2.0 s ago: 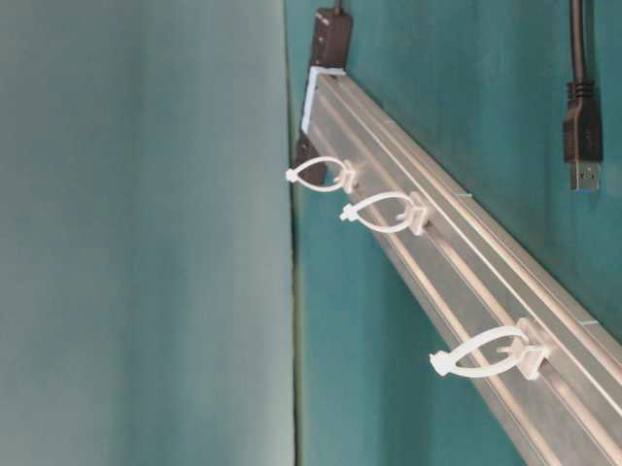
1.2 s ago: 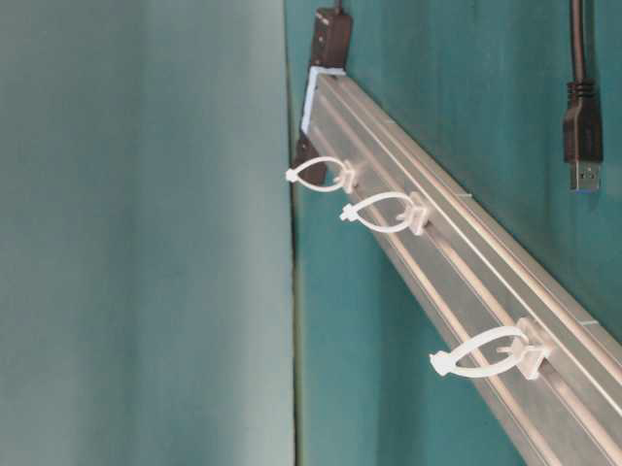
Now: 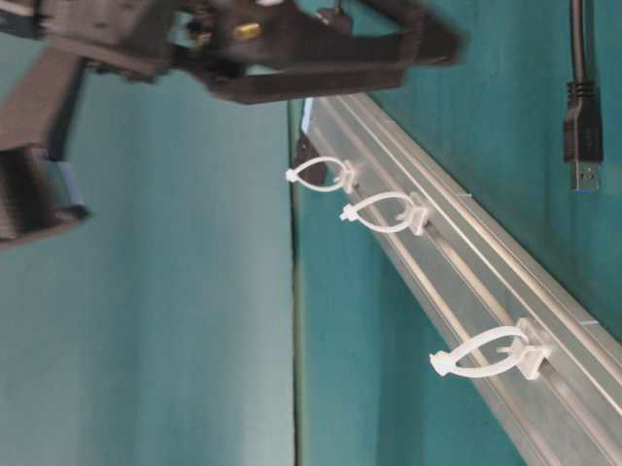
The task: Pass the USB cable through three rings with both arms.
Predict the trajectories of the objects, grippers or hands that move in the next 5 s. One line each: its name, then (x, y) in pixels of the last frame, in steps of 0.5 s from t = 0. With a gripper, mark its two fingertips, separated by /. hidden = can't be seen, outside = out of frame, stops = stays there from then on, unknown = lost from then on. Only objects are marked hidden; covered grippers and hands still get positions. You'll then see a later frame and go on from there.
black USB cable: (581, 101) (581, 101) (582, 101) (608, 101) (503, 97) (125, 70) (144, 68) (216, 68) (264, 72) (302, 78) (312, 89)
right gripper: (463, 47)/(404, 76) (620, 34)/(547, 72) (620, 39)/(562, 74) (620, 46)/(613, 55) (534, 37)/(518, 45) (158, 33)/(150, 41) (165, 53)/(158, 61) (227, 76)/(221, 83) (273, 99)/(268, 108) (313, 111)/(307, 120) (326, 128)/(318, 139)

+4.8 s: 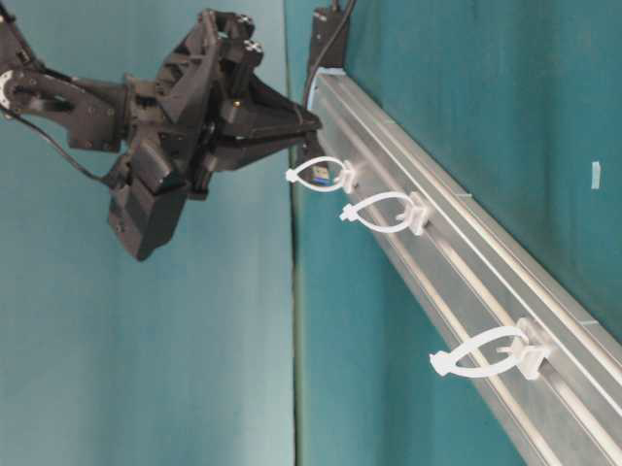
black USB cable: (309, 85) (317, 95) (324, 99) (328, 103) (330, 107) (330, 109) stops
right gripper: (322, 123)/(315, 134) (332, 136)/(325, 148) (334, 141)/(327, 152) (336, 144)/(330, 153) (337, 147)/(331, 156) (337, 150)/(331, 159) (336, 152)/(330, 161) (335, 152)/(329, 161) (338, 148)/(332, 157) stops
left gripper: outside outside (76, 448)/(64, 453) (139, 384)/(129, 391) (250, 285)/(239, 291) (312, 223)/(296, 229) (343, 181)/(318, 189) (358, 185)/(322, 192) (344, 181)/(320, 190) (336, 182)/(320, 186) (331, 186)/(321, 188)

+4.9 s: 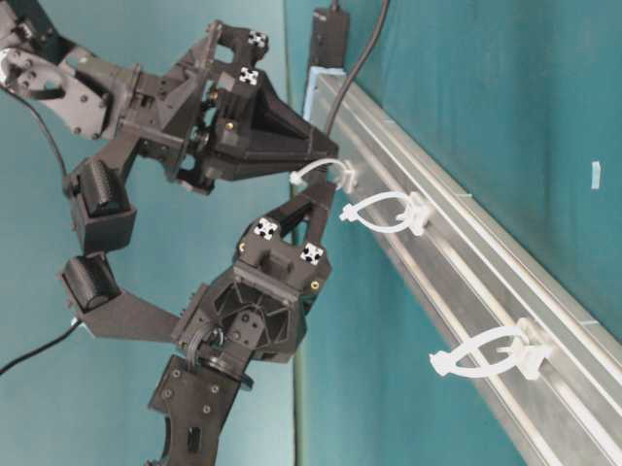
black USB cable: (333, 109) (336, 117) (337, 125) (335, 130) (334, 132) (334, 133) (335, 130) (339, 121) (343, 112) (340, 112) (338, 119)
right gripper: (339, 149)/(332, 157) (341, 137)/(324, 158) (324, 143)/(295, 171) (305, 170)/(273, 196) (323, 184)/(301, 202) (326, 186)/(312, 199) (335, 182)/(326, 192) (353, 169)/(343, 181) (371, 156)/(361, 170) (384, 156)/(373, 171) (390, 162)/(379, 176)
left gripper: (330, 183)/(321, 184) (334, 202)/(324, 202) (329, 217)/(319, 216) (315, 225)/(305, 223) (317, 232)/(303, 233) (334, 241)/(313, 252) (344, 246)/(319, 262) outside outside outside outside

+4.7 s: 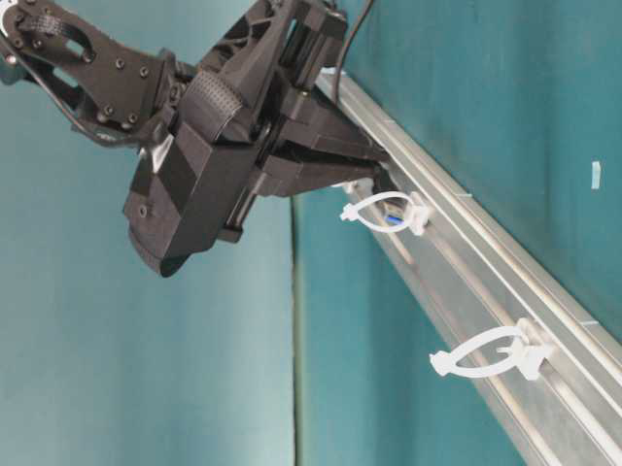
black USB cable: (339, 113) (338, 124) (336, 135) (336, 145) (337, 148) (337, 148) (337, 148) (337, 148) (338, 150) (342, 161) (349, 178)
right gripper: (389, 156)/(378, 171) (390, 165)/(380, 179) (392, 174)/(383, 187) (392, 182)/(383, 195) (391, 185)/(382, 199) (391, 185)/(382, 199) (390, 187)/(381, 200) (391, 186)/(382, 199) (392, 185)/(375, 202) (386, 189)/(356, 214) (376, 196)/(334, 231)
left gripper: outside outside outside (297, 339)/(278, 345) (365, 263)/(342, 273) (385, 234)/(364, 240) (386, 237)/(369, 238) (389, 244)/(374, 242) (394, 246)/(380, 243) (402, 265)/(388, 261) (412, 295)/(397, 291)

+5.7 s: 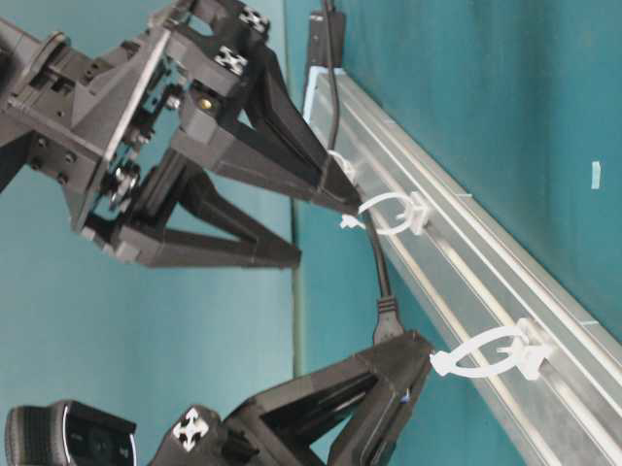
black USB cable: (360, 202) (362, 204) (362, 204) (360, 201) (358, 199) (362, 189) (371, 202) (382, 216) (392, 230) (397, 238) (397, 238)
right gripper: (360, 207)/(300, 257) (415, 249)/(366, 288) (409, 274)/(398, 285) (417, 267)/(404, 280) (425, 261)/(411, 274) (443, 233)/(430, 245) (455, 256)/(442, 269) (476, 280)/(462, 293) (497, 303)/(482, 317) (502, 319)/(487, 332) (498, 318)/(484, 330)
left gripper: (426, 339)/(410, 335) (421, 343)/(406, 338) (421, 345)/(406, 340) (412, 402)/(393, 390) (402, 459)/(379, 439) outside outside outside outside outside outside

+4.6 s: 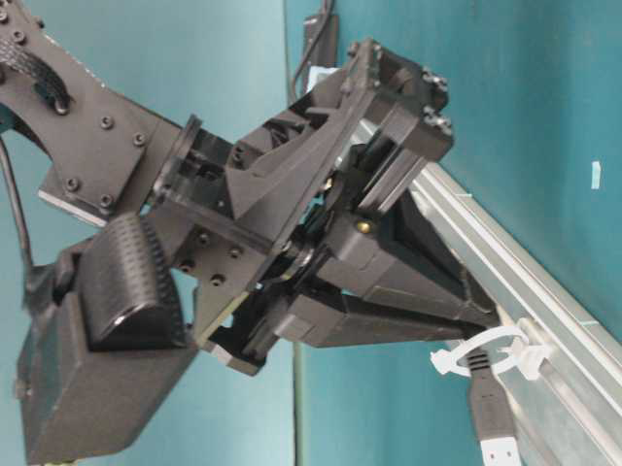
black USB cable: (397, 238) (397, 238) (397, 238) (397, 238) (397, 238) (410, 230) (413, 232) (412, 234) (409, 235) (406, 237) (402, 239)
right gripper: (499, 319)/(484, 332) (498, 317)/(483, 330) (497, 316)/(483, 328) (498, 315)/(483, 328) (499, 315)/(484, 327) (514, 255)/(445, 305) (477, 262)/(402, 304) (410, 246)/(349, 270) (348, 220)/(303, 227) (335, 197)/(301, 195) (321, 166)/(296, 163)
left gripper: outside outside (523, 391)/(497, 393) (526, 382)/(504, 378) (529, 384)/(508, 377) (533, 394)/(513, 387) (541, 438)/(521, 437) outside outside outside outside

